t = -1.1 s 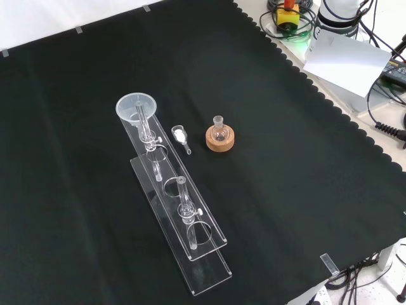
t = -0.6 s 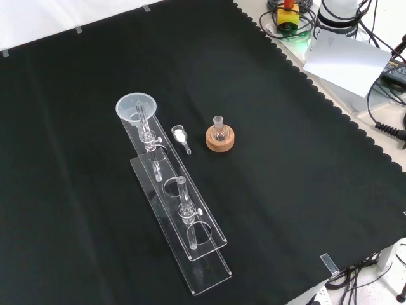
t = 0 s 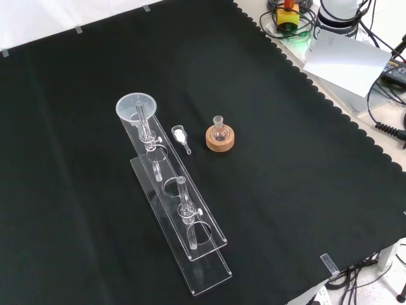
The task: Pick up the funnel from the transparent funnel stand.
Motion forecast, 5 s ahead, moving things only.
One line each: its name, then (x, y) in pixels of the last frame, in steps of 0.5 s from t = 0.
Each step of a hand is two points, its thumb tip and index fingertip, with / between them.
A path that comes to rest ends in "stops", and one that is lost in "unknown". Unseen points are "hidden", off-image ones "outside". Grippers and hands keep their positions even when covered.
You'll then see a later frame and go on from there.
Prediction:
white robot hand: outside outside outside (141, 42)/(92, 33) (135, 79)/(83, 75) (142, 94)/(89, 93) (152, 95)/(97, 95) (163, 101)/(99, 103) (170, 105)/(102, 112) (174, 107)/(108, 119) (173, 109)/(109, 122)

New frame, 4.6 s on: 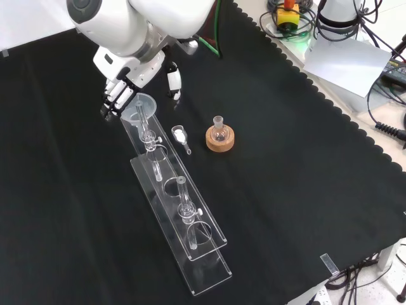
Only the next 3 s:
translucent plastic funnel: (136, 109) (136, 110) (136, 110) (136, 110) (138, 103) (138, 85) (141, 73)
white robot hand: (175, 107)/(109, 120) (173, 109)/(109, 123) (171, 111)/(109, 125) (169, 112)/(110, 127) (167, 107)/(112, 119) (168, 90)/(110, 100) (172, 78)/(112, 86)

